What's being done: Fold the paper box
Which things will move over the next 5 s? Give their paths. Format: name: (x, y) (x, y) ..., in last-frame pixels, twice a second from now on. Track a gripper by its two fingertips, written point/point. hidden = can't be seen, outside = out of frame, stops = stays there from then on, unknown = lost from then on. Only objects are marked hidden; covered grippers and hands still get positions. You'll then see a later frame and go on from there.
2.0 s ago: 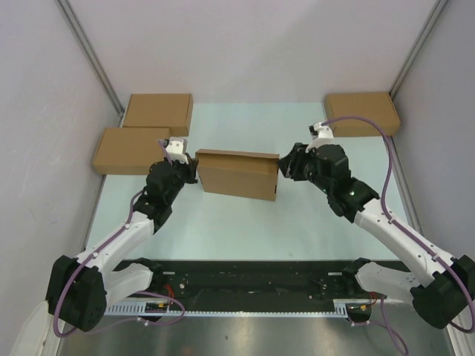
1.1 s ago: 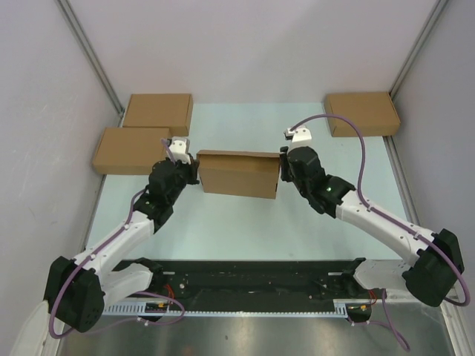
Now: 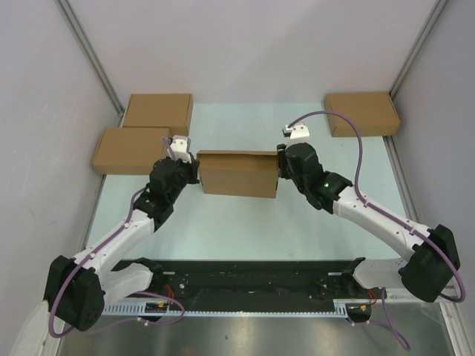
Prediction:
robot's left gripper: (199, 161)/(199, 161) (199, 161)/(199, 161) (200, 161)/(200, 161) (200, 161)/(200, 161) (200, 161)/(200, 161) (200, 160)/(200, 160) (199, 160)/(200, 160) (188, 161)/(198, 163) (189, 160)/(197, 162) (194, 160)/(198, 161) (198, 159)/(199, 159)

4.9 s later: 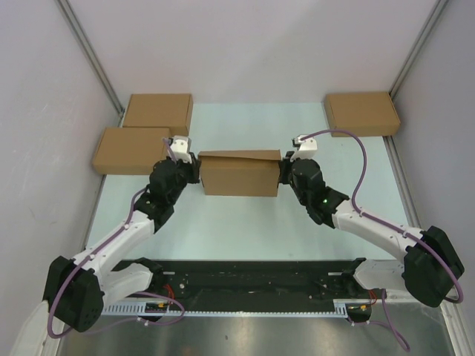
robot's left gripper: (197, 159)/(200, 160) (200, 159)/(200, 159) (201, 158)/(201, 158) (201, 158)/(201, 158) (201, 158)/(201, 158) (201, 158)/(201, 158) (199, 159)/(200, 159) (189, 162)/(201, 161) (187, 162)/(201, 161) (187, 158)/(202, 158) (182, 160)/(201, 160)
robot's right gripper: (281, 163)/(281, 163) (281, 163)/(281, 163) (280, 163)/(280, 163) (278, 163)/(282, 163) (279, 170)/(296, 168) (282, 168)/(301, 164) (291, 150)/(308, 156) (281, 153)/(294, 161) (280, 152)/(294, 160) (272, 150)/(289, 154) (256, 150)/(274, 151)

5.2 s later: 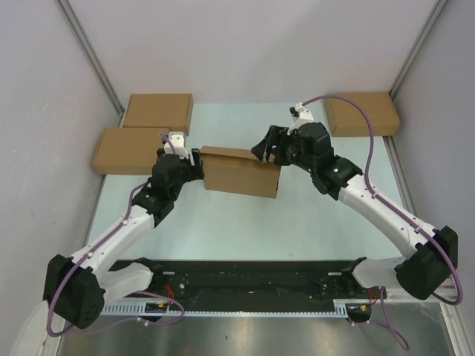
robot's left gripper: (181, 160)/(201, 160) (169, 153)/(192, 152) (177, 141)/(196, 135) (188, 149)/(203, 141) (191, 151)/(205, 143) (192, 154)/(205, 146) (193, 157)/(206, 148) (187, 163)/(200, 153) (192, 182)/(202, 171) (196, 179)/(203, 167) (201, 179)/(205, 171)
robot's right gripper: (253, 149)/(271, 150) (252, 148)/(271, 147) (295, 136)/(311, 145) (279, 148)/(291, 160) (276, 154)/(285, 165) (277, 157)/(282, 164) (279, 157)/(284, 163) (279, 157)/(287, 167) stops

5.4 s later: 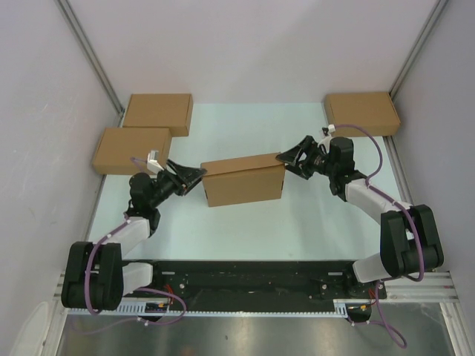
brown cardboard box: (243, 179) (243, 179) (243, 178) (243, 179) (243, 181) (243, 183) (241, 191) (245, 202) (246, 203) (246, 201) (250, 192)
robot's left gripper: (202, 177)/(205, 171) (202, 176)/(205, 171) (202, 174)/(205, 168) (202, 175)/(205, 170) (202, 175)/(205, 170) (202, 177)/(206, 174) (198, 197)/(202, 196) (200, 236)/(213, 229) (192, 204)/(207, 196) (196, 207)/(213, 197) (213, 205)/(225, 198)
robot's right gripper: (278, 157)/(286, 166) (278, 157)/(286, 166) (279, 157)/(287, 166) (281, 162)/(285, 166) (283, 164)/(286, 167) (280, 167)/(284, 168) (276, 192)/(282, 192) (275, 239)/(295, 239) (286, 208)/(308, 215) (277, 207)/(297, 214) (280, 191)/(289, 196)

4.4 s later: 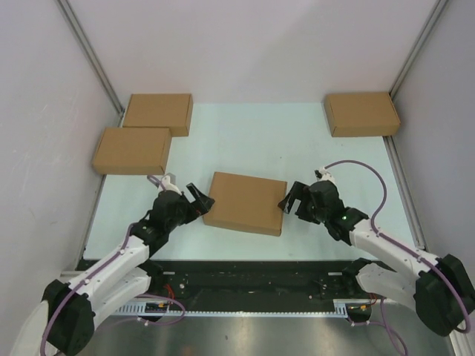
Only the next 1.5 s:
brown cardboard box: (246, 203) (249, 194) (252, 185) (255, 179)
robot's left gripper: (194, 209)/(212, 200) (208, 210)/(221, 203) (219, 190)/(230, 183) (197, 165)/(214, 154)
robot's right gripper: (280, 204)/(300, 211) (278, 197)/(289, 202) (282, 173)/(291, 178) (294, 155)/(314, 165)

